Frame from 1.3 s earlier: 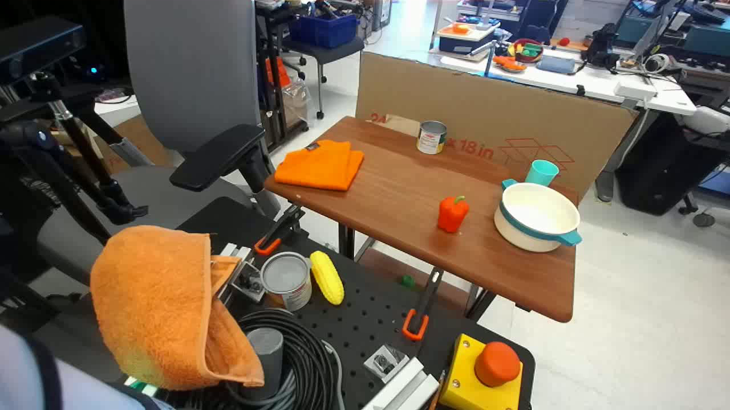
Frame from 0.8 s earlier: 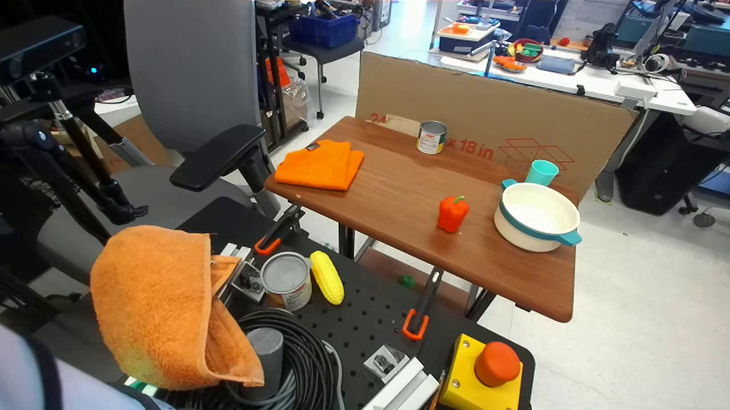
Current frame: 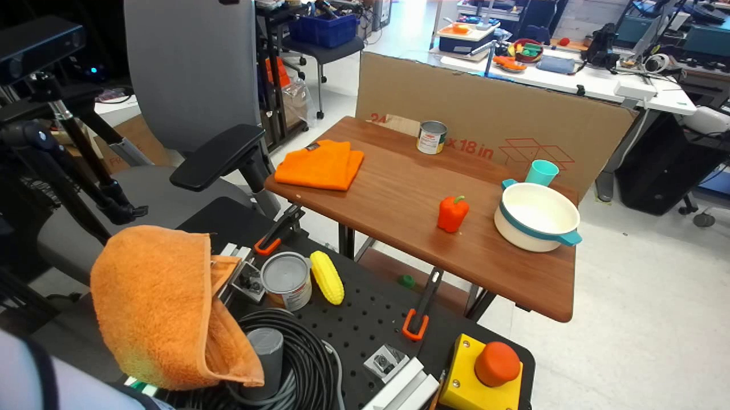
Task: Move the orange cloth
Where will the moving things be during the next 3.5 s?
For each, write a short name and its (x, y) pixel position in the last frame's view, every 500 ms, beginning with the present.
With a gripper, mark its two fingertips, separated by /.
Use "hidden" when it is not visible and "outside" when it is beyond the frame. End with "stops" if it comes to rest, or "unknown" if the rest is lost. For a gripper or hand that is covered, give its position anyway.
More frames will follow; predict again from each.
folded orange cloth: (321, 165) (321, 165) (321, 165) (321, 165) (321, 165) (334, 168) (366, 174) (392, 178)
gripper: (231, 2)/outside (303, 71)/(256, 57) (333, 111)/(292, 105) (334, 141)/(296, 138) (338, 162)/(303, 159) (348, 171)/(313, 169) (399, 176)/(362, 173) (428, 181)/(390, 177)

